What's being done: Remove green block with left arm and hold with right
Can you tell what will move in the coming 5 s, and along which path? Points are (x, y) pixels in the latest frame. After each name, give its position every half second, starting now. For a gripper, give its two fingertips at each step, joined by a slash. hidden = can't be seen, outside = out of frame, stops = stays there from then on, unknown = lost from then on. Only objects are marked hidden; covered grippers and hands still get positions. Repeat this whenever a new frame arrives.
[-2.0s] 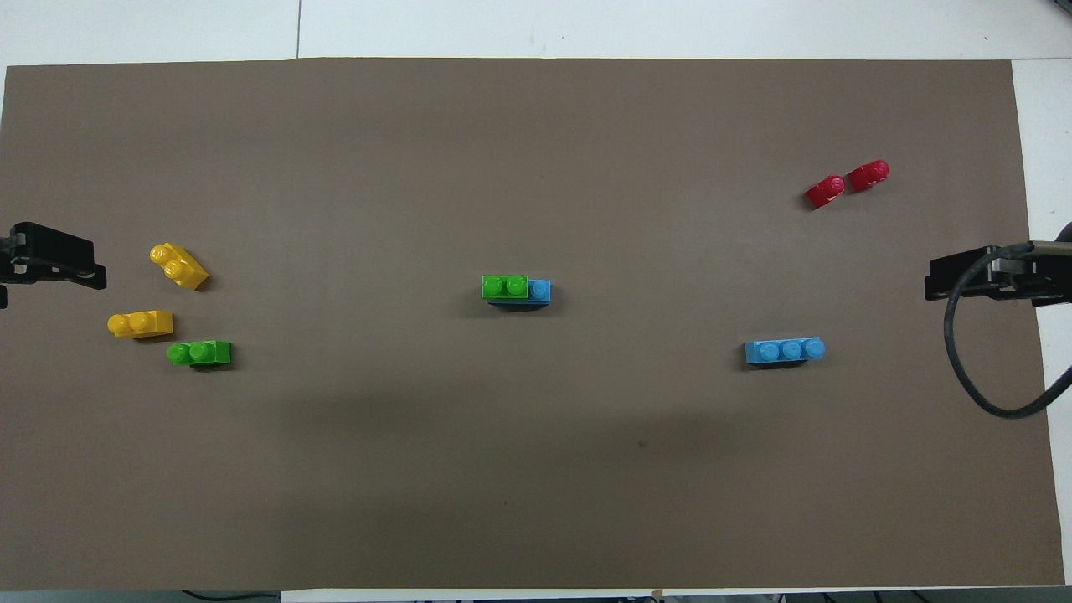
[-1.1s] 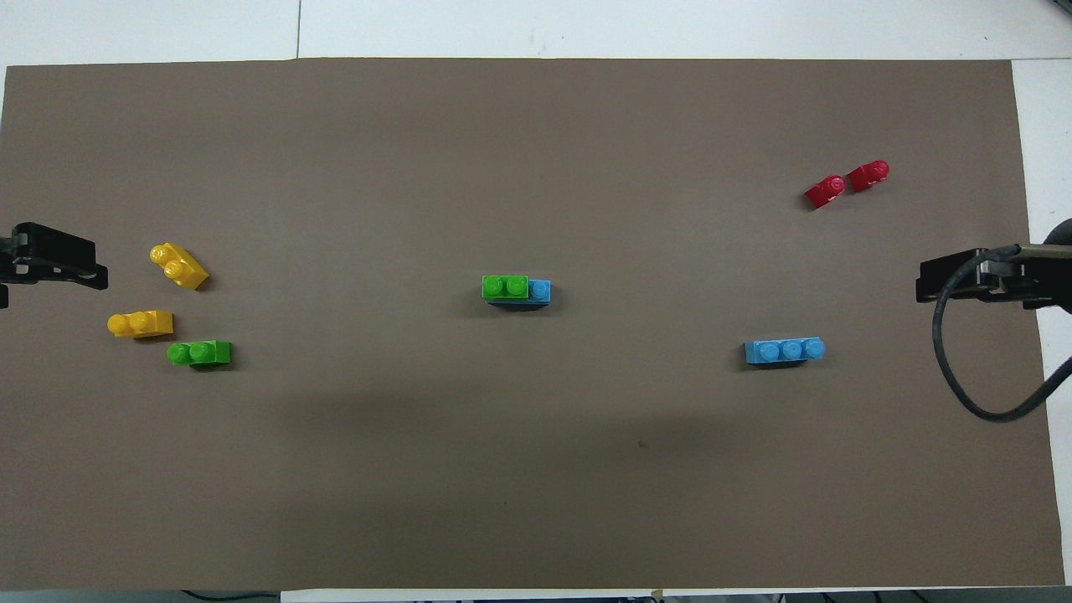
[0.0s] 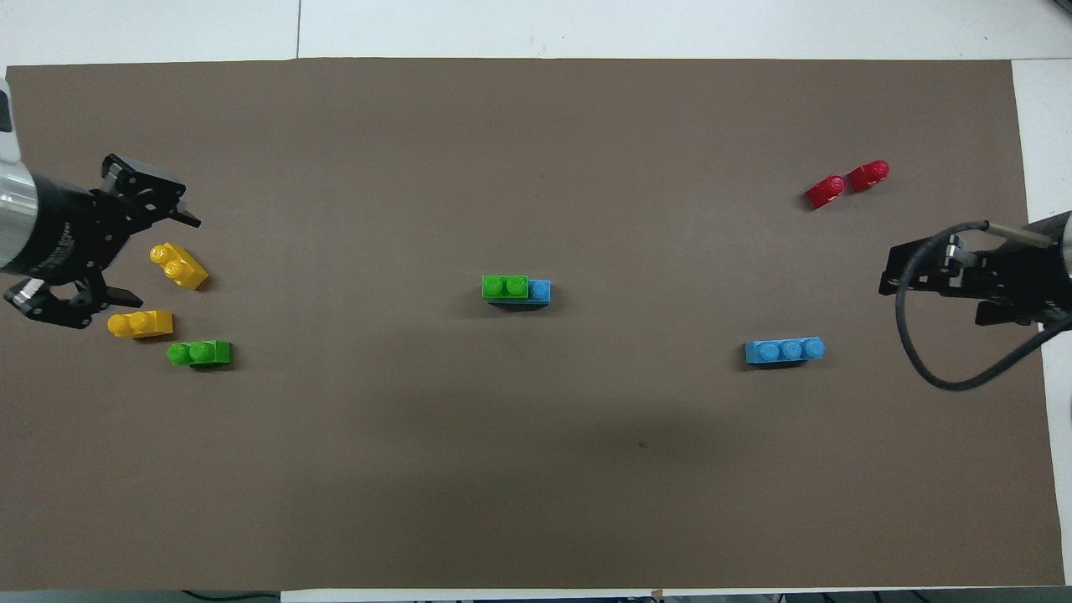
robot's left gripper: (186, 220)/(131, 294) (309, 249)/(293, 333) (392, 263)/(397, 338) (436, 250)/(447, 317) (465, 255)/(479, 316) (476, 250)/(492, 310) (483, 257)/(498, 316) stops
robot's right gripper: (977, 312)/(886, 284) (787, 308)/(739, 239) (671, 306)/(645, 238) (626, 305)/(608, 239) (599, 308)/(588, 243) (572, 315)/(566, 252) (554, 334)/(546, 274) (553, 337)/(544, 277) (553, 335)/(545, 276) (552, 329)/(545, 271) (543, 327)/(537, 277)

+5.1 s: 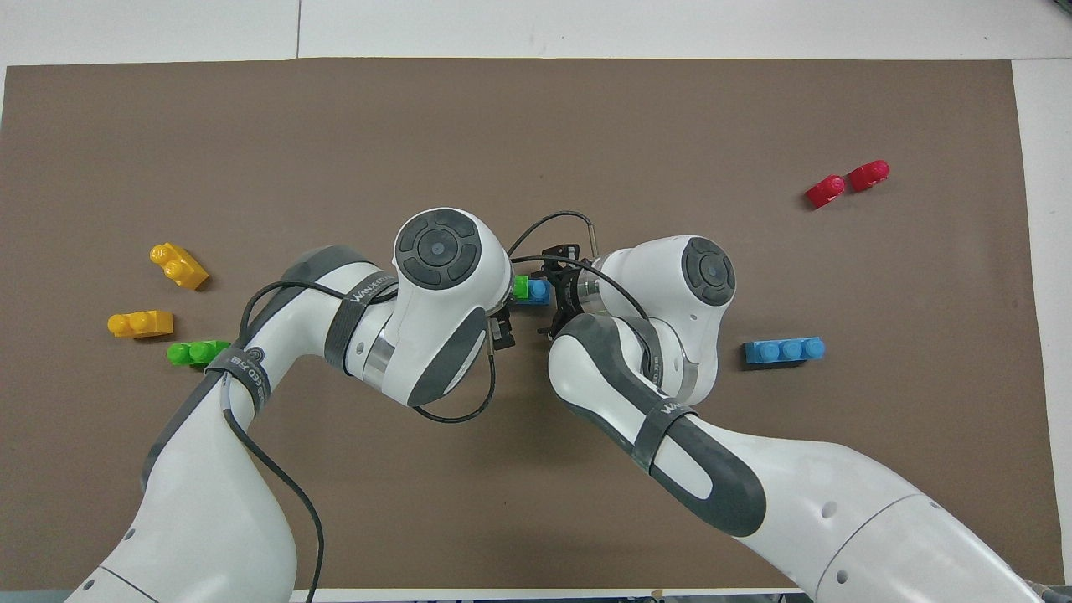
green block: (506, 288) (506, 303) (506, 302) (504, 301) (501, 297) (491, 292) (438, 285) (296, 295) (265, 312) stops
long blue block: (518, 293) (516, 303) (516, 300) (516, 300) (516, 300) (516, 300) (517, 299) (532, 275) (638, 236) (758, 230) (775, 241)
robot's left gripper: (486, 265)/(501, 323) (486, 265)/(501, 323) (485, 267)/(500, 326) (486, 271)/(500, 324) (494, 288)/(499, 310) (478, 282)/(483, 306) (373, 258)/(372, 284) (292, 279)/(283, 301) (252, 292)/(239, 312) stops
robot's right gripper: (543, 327)/(537, 277) (537, 310)/(534, 289) (535, 309)/(534, 288) (535, 309)/(534, 288) (535, 309)/(534, 288) (535, 308)/(534, 287) (535, 308)/(534, 287) (549, 287)/(547, 265) (699, 228)/(695, 205) (772, 243)/(767, 221) (787, 252)/(782, 230)

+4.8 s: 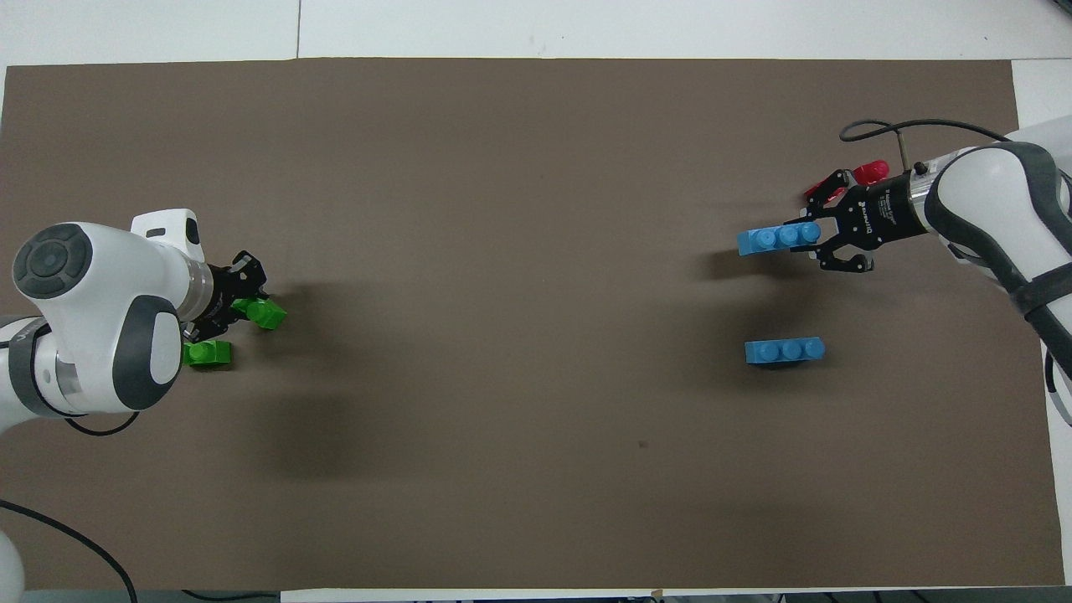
long blue block: (779, 238) (770, 246) (764, 259) (764, 267) stops
robot's left gripper: (258, 292)/(244, 310) (264, 286)/(238, 317) (238, 247)/(193, 295) (171, 236)/(101, 274) (120, 274)/(34, 301) (77, 298)/outside (88, 283)/outside stops
robot's right gripper: (791, 249)/(786, 227) (782, 256)/(777, 234) (778, 271)/(774, 250) (778, 278)/(775, 257) (781, 284)/(776, 254) (793, 285)/(785, 236) (841, 262)/(825, 198) (912, 245)/(873, 181) (1035, 263)/(951, 244) (1070, 275)/(978, 267) (1055, 268)/(965, 261)

